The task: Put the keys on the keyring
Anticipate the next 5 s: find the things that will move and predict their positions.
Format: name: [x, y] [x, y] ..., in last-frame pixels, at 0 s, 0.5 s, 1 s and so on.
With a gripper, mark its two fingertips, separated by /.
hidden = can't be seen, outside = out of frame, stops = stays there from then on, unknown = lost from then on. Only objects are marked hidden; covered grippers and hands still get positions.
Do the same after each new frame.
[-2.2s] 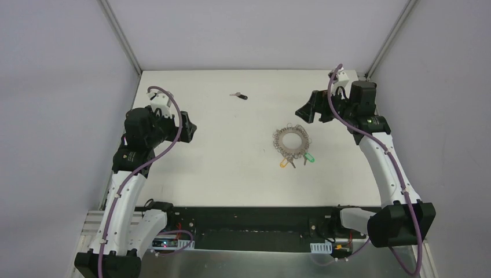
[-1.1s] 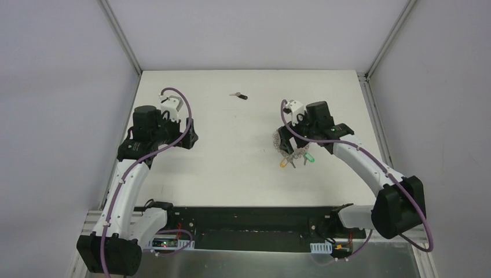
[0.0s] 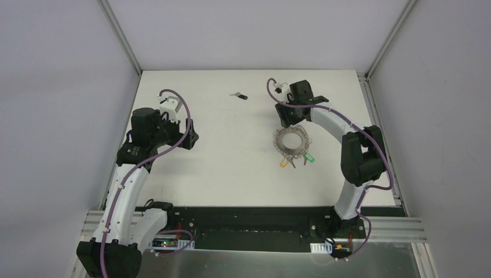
metal disc with keyrings: [292, 141] [292, 141] [292, 141] [292, 141] [292, 141] [292, 141] [292, 141] [280, 138] [263, 132] stops
key with yellow tag: [288, 163] [288, 163] [288, 163] [288, 163] [288, 163] [288, 163] [288, 163] [280, 159] [268, 153] [261, 152] [255, 152]
key with green tag: [308, 158] [308, 158] [308, 158] [308, 158] [308, 158] [308, 158] [308, 158] [289, 158] [260, 158] [261, 155] [264, 152]
robot's left gripper: [176, 128]/[198, 135] [177, 129]/[198, 137] [178, 128]/[199, 136] [178, 129]/[199, 136] [178, 130]/[199, 137] [178, 130]/[199, 137] [178, 130]/[199, 137] [181, 125]/[202, 132] [222, 106]/[234, 120] [245, 113]/[249, 119] [249, 111]/[253, 118]
robot's right gripper: [282, 125]/[291, 120] [291, 124]/[297, 121] [295, 129]/[300, 125] [282, 129]/[287, 126] [274, 132]/[277, 129] [276, 138]/[279, 135] [277, 136]/[277, 136] [274, 128]/[274, 128] [266, 120]/[266, 120] [261, 113]/[261, 113] [261, 110]/[261, 110]

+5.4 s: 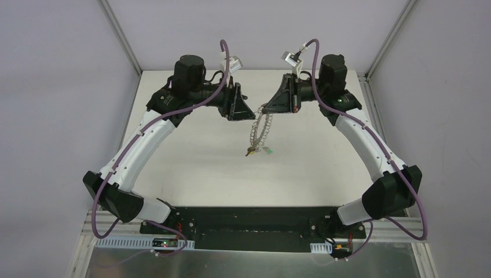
metal disc with keyrings: [261, 128] [265, 127] [266, 122] [269, 119] [271, 118] [268, 123] [263, 128] [266, 130] [261, 130] [257, 136] [256, 141]
key with yellow tag: [250, 151] [264, 151] [266, 148] [262, 142] [258, 138] [255, 140] [249, 142] [249, 144] [241, 142] [246, 150] [257, 159]
key with green tag: [267, 150] [269, 153] [270, 145] [276, 140] [281, 141] [270, 146] [261, 147] [264, 155] [250, 153] [250, 157] [258, 159]
robot's left gripper: [251, 109]/[256, 115] [260, 113]/[261, 115] [261, 113]/[261, 114] [255, 113]/[257, 115] [247, 110]/[254, 116] [259, 102]/[265, 109] [265, 110]/[267, 112] [266, 111]/[266, 112] [264, 112]/[265, 112] [260, 113]/[261, 114] [258, 128]/[258, 129]
robot's right gripper: [263, 110]/[263, 110] [264, 108]/[264, 108] [265, 107]/[265, 107] [268, 101]/[268, 101] [270, 101]/[270, 101] [266, 109]/[266, 109] [266, 110]/[266, 110] [266, 111]/[266, 111] [267, 112]/[267, 112] [266, 118]/[265, 117] [264, 120]/[263, 116]

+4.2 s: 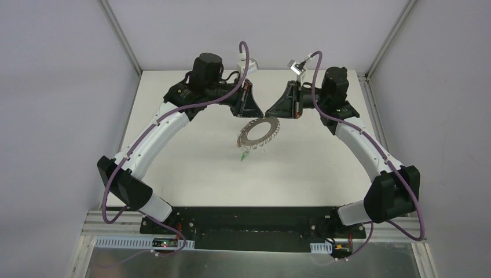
metal disc with keyrings: [259, 132] [257, 137] [255, 143] [258, 146] [258, 142] [256, 134] [257, 127] [258, 124] stops
key with yellow tag: [239, 144] [250, 153] [261, 162] [252, 168] [258, 164] [257, 158] [245, 145] [245, 143] [249, 143] stops
key with green tag: [245, 155] [253, 157] [261, 159] [256, 165] [259, 162] [259, 156] [254, 149] [254, 148] stops
robot's left gripper: [263, 113]/[264, 114] [260, 117]/[260, 118] [257, 129]/[258, 129] [258, 130]/[259, 131] [258, 130]/[259, 131] [256, 119]/[258, 124] [249, 95]/[252, 98] [252, 97]/[254, 100] [257, 100]/[258, 102] stops
robot's right gripper: [266, 114]/[266, 114] [265, 117]/[265, 114] [263, 123]/[262, 119] [259, 129]/[258, 126] [258, 130]/[258, 130] [258, 120]/[258, 120] [259, 106]/[259, 106] [260, 103]/[260, 103] stops

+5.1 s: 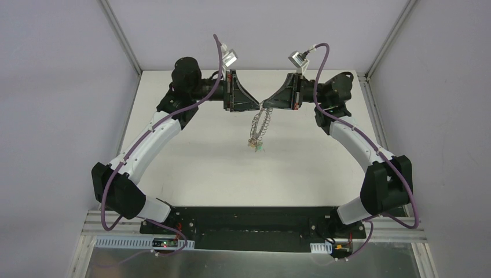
metal disc with keyrings: [261, 123] [260, 123] [259, 127] [253, 145] [258, 142] [258, 141] [256, 137] [258, 133] [261, 132] stops
key with yellow tag: [252, 144] [254, 147] [255, 150] [261, 168] [269, 161] [263, 161] [260, 157] [260, 156] [261, 156] [258, 152] [256, 151]
key with green tag: [259, 147] [256, 147] [256, 149] [256, 171] [260, 162] [256, 159] [255, 157] [259, 157] [265, 157] [261, 154] [257, 151]
robot's left gripper: [260, 102]/[261, 105] [263, 104]/[263, 105] [261, 109]/[261, 109] [255, 129]/[256, 129] [260, 128]/[260, 129] [261, 128]/[261, 129] [260, 128]/[261, 129] [253, 112]/[257, 117] [259, 109]/[262, 113] stops
robot's right gripper: [263, 103]/[263, 103] [264, 104]/[264, 104] [264, 109]/[263, 108] [266, 118]/[264, 115] [263, 127]/[261, 125] [259, 131]/[259, 131] [259, 131]/[259, 131] [261, 118]/[261, 118] [261, 115]/[261, 115] stops

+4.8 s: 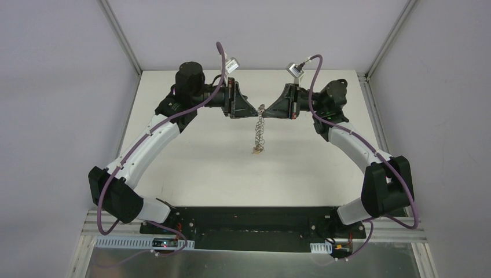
metal disc with keyrings: [260, 128] [258, 129] [258, 129] [259, 129] [256, 135] [255, 141] [256, 144] [256, 144] [257, 136] stops
key with yellow tag: [256, 151] [255, 152] [257, 153] [257, 153] [261, 156] [265, 161] [259, 166] [258, 167] [259, 159] stops
key with green tag: [259, 150] [252, 153] [253, 154] [254, 154] [256, 156] [261, 160] [258, 166] [256, 167] [258, 158] [260, 155] [259, 160]
robot's left gripper: [256, 109]/[259, 112] [259, 112]/[260, 114] [261, 113]/[262, 114] [262, 113]/[262, 114] [258, 118]/[258, 119] [253, 132]/[253, 132] [257, 130]/[258, 131] [258, 129]/[258, 130] [257, 120]/[258, 122] [259, 116]/[260, 117] [260, 117]/[261, 118]
robot's right gripper: [262, 113]/[262, 113] [262, 113]/[262, 113] [262, 113]/[262, 113] [262, 113]/[262, 113] [264, 118]/[263, 116] [263, 123]/[261, 119] [258, 131]/[257, 128] [257, 131]/[257, 131] [259, 122]/[259, 122] stops

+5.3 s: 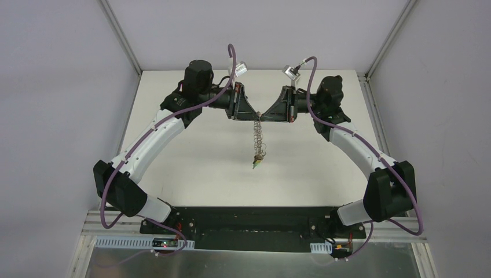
metal disc with keyrings: [259, 136] [257, 135] [255, 135] [241, 142] [229, 150] [225, 155] [227, 153] [228, 156] [225, 155] [224, 158] [222, 160]
key with yellow tag: [258, 160] [258, 159] [257, 157] [251, 161] [242, 167] [232, 172] [230, 174] [228, 178] [233, 172] [234, 175] [235, 178]
key with green tag: [255, 164] [257, 159] [257, 157] [243, 164] [235, 169] [230, 172] [230, 174] [230, 178] [226, 171] [229, 173] [232, 176]
robot's left gripper: [260, 116]/[261, 117] [261, 117]/[262, 117] [259, 118]/[259, 118] [241, 127]/[242, 128] [230, 135]/[230, 136] [223, 142]/[224, 143] [224, 142]/[225, 143] [226, 143]/[226, 144] [226, 142]/[227, 143] [223, 143]/[224, 143] [218, 146]/[219, 147]
robot's right gripper: [260, 117]/[260, 117] [261, 117]/[261, 117] [262, 118]/[261, 116] [261, 106]/[264, 103] [245, 101]/[253, 99] [235, 100]/[244, 98] [232, 95]/[242, 94] [233, 92]/[245, 93] [236, 95]/[244, 96] [238, 114]/[242, 112] [246, 115]/[252, 112]

